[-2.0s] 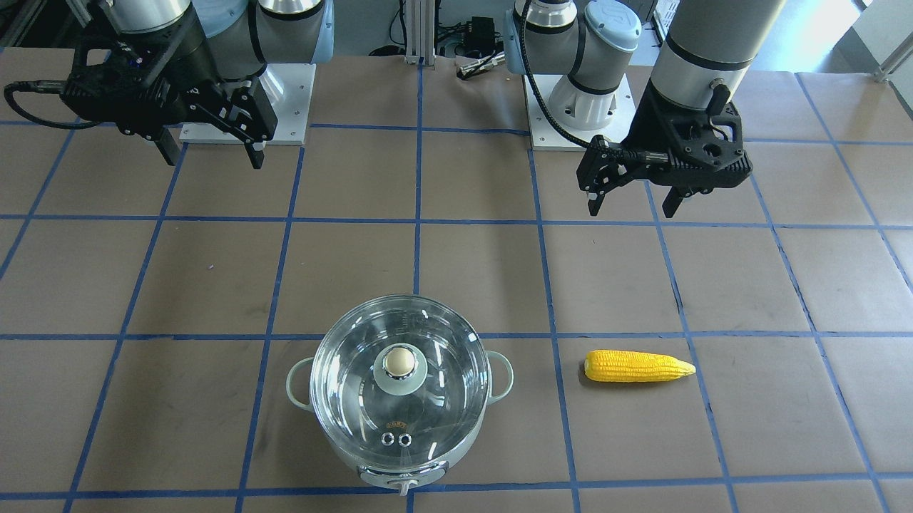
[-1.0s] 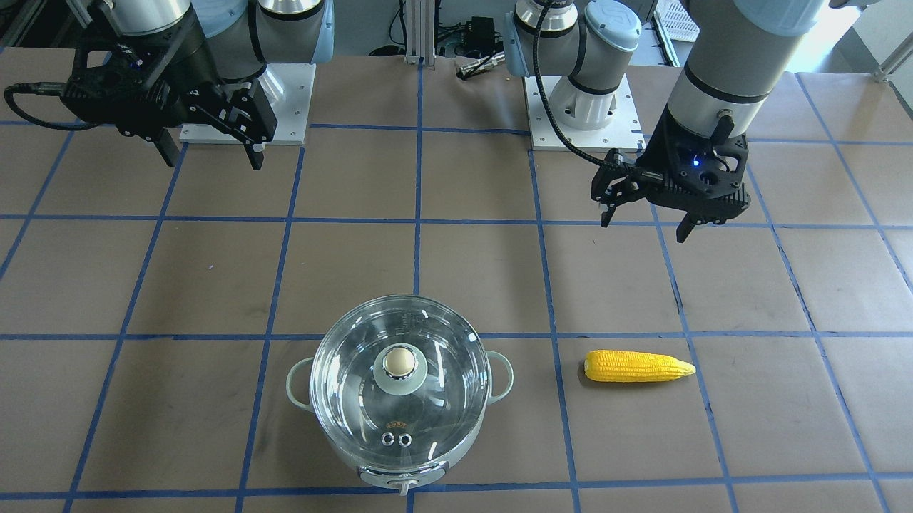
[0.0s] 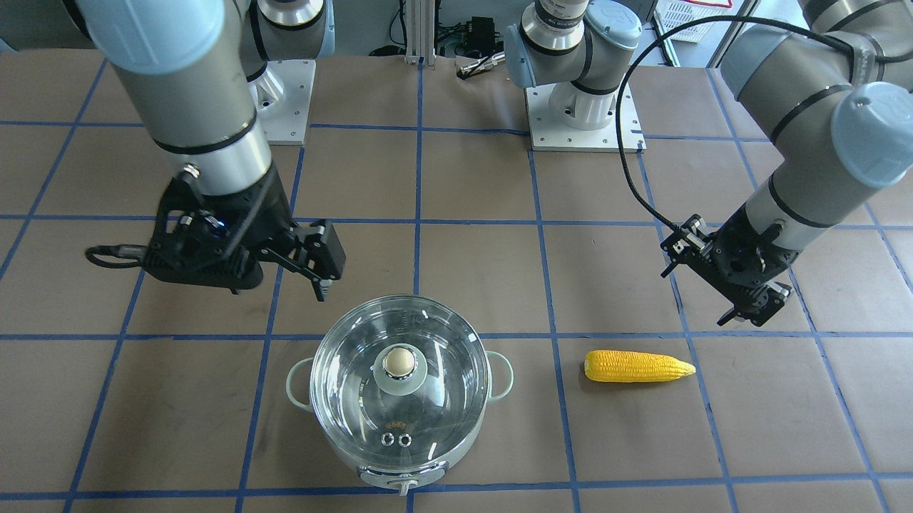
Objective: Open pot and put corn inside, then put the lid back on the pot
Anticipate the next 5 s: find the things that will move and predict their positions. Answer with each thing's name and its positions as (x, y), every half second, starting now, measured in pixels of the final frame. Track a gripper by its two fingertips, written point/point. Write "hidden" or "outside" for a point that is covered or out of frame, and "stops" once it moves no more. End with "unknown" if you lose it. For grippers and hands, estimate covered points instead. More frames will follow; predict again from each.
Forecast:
glass pot lid: (399, 375) (399, 375) (399, 375) (401, 375) (403, 375) (372, 350) (316, 307) (255, 255) (230, 216) stops
yellow corn cob: (638, 366) (638, 366) (638, 366) (638, 366) (638, 366) (639, 367) (640, 366) (631, 348) (507, 336) (439, 358) (406, 374)
robot's left gripper: (718, 319)/(666, 276) (690, 363)/(655, 313) (666, 384)/(644, 332) (656, 386)/(637, 335) (652, 387)/(634, 337) (650, 393)/(633, 346) (651, 379)/(641, 355) (628, 358)/(617, 332) (512, 349)/(505, 330) (442, 371)/(437, 354) (414, 389)/(409, 371)
robot's right gripper: (321, 296)/(244, 288) (420, 360)/(352, 349) (431, 382)/(364, 374) (435, 378)/(372, 373) (423, 380)/(387, 377) (417, 369)/(379, 367) (334, 302)/(293, 301) (258, 234)/(216, 234) (247, 206)/(204, 207) stops

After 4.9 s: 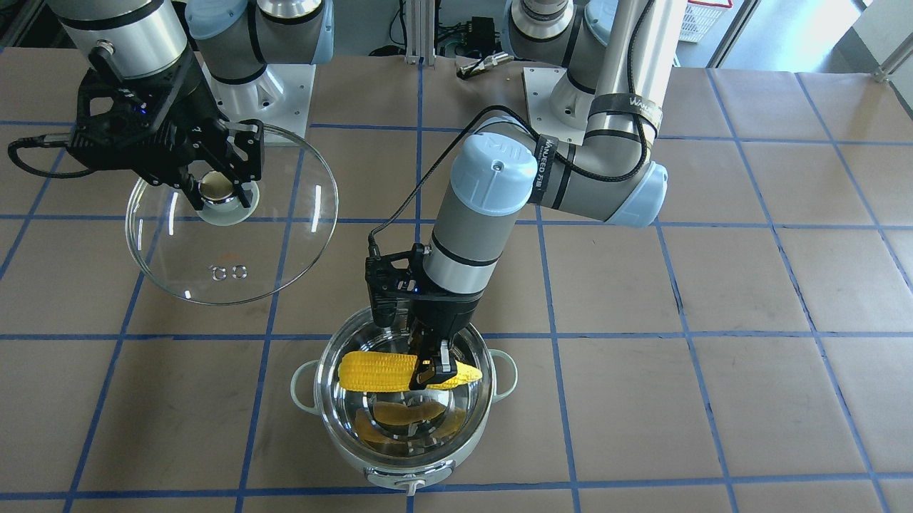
glass pot lid: (233, 214) (230, 215) (229, 218) (242, 252) (282, 287) (340, 324) (398, 360) (404, 367) (403, 369) (403, 372) (404, 378)
yellow corn cob: (407, 372) (404, 384) (402, 396) (406, 400) stops
robot's left gripper: (417, 388)/(412, 370) (418, 394)/(404, 359) (438, 385)/(407, 333) (559, 369)/(496, 325) (621, 314)/(549, 285) (659, 246)/(588, 240) (723, 244)/(669, 254) (734, 225)/(681, 238) (709, 231)/(653, 243) (709, 231)/(650, 243) (691, 213)/(628, 221)
robot's right gripper: (248, 204)/(206, 206) (249, 205)/(206, 206) (246, 206)/(203, 208) (248, 217)/(205, 219) (318, 300)/(277, 299) (408, 348)/(370, 345) (423, 359)/(386, 357) (423, 365)/(387, 365) (422, 370)/(386, 370) (422, 372)/(386, 372) (423, 378)/(387, 379)

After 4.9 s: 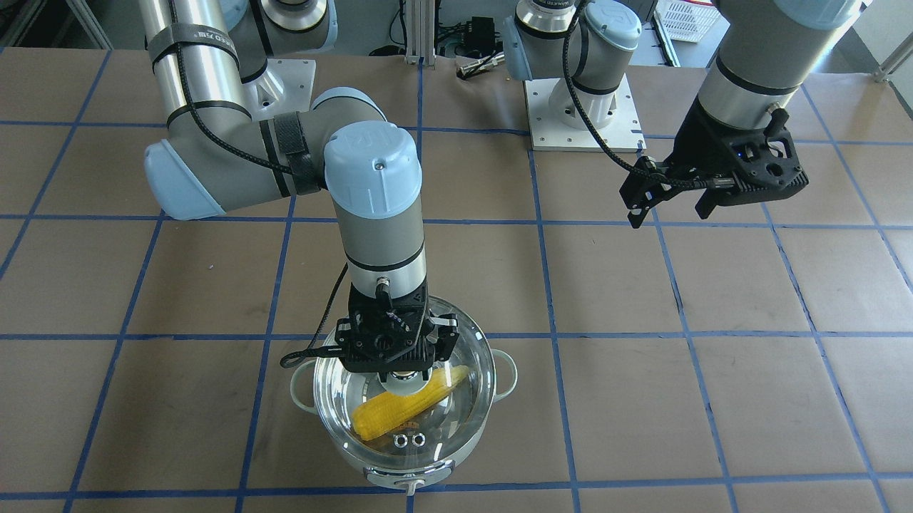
robot's left gripper: (696, 216)/(635, 225) (672, 208)/(608, 213) (664, 210)/(601, 214) (663, 212)/(600, 216) (664, 216)/(602, 220) (665, 213)/(601, 217) (664, 212)/(600, 216) (659, 211)/(595, 214) stops

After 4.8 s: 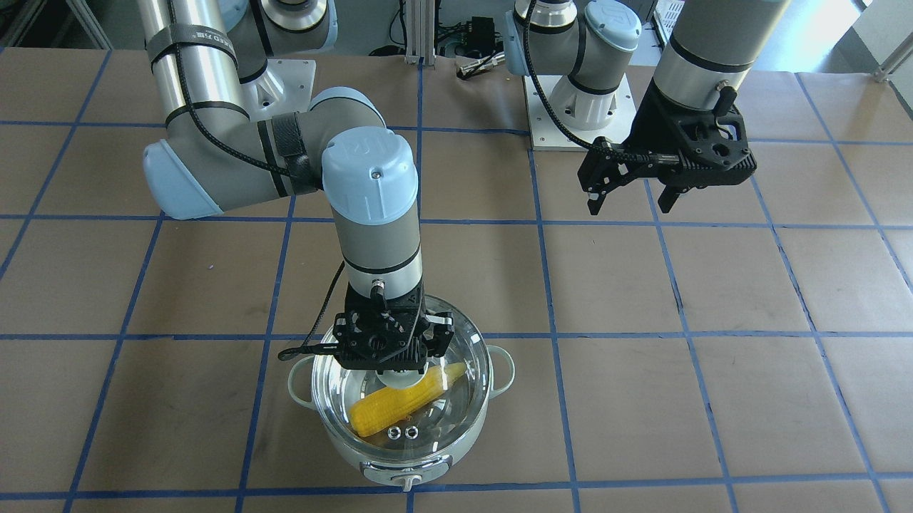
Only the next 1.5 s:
robot's right gripper: (418, 372)/(383, 372) (433, 370)/(368, 369) (392, 308)/(321, 304) (301, 193)/(227, 186)

